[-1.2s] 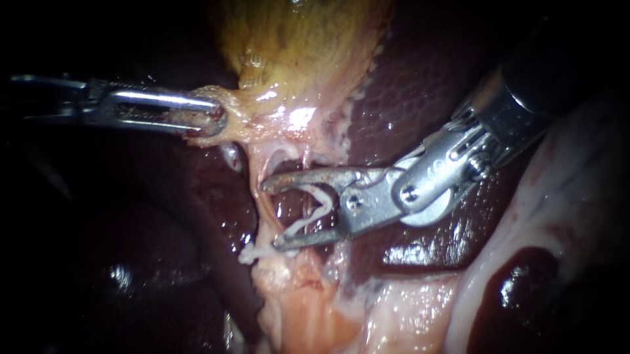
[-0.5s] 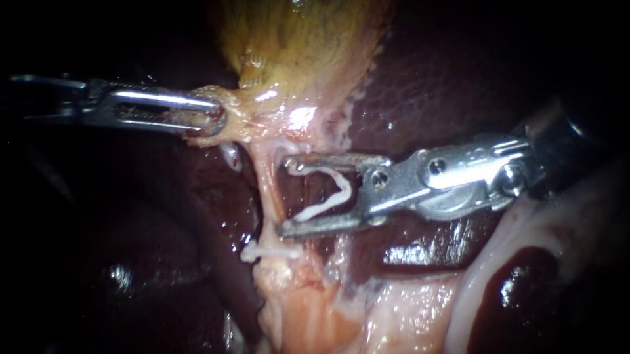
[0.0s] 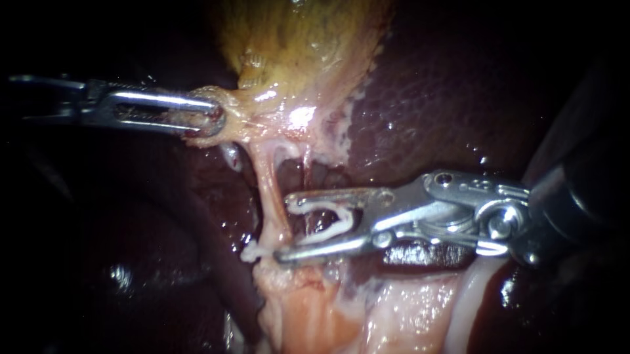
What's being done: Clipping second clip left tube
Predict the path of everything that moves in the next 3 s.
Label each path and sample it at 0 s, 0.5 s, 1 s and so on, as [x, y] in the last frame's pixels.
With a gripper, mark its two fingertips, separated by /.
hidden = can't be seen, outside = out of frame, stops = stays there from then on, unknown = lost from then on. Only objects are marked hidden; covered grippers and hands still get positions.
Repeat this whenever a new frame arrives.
white surgical clip: [318, 224] [315, 227] [296, 231] [273, 234] [271, 238] [269, 242] [268, 246]
right gripper: [287, 201]/[276, 257] [290, 210]/[276, 255] [266, 216]/[257, 259] [236, 222]/[233, 265] [233, 229]/[232, 265] [230, 236]/[230, 264] [227, 243]/[228, 264]

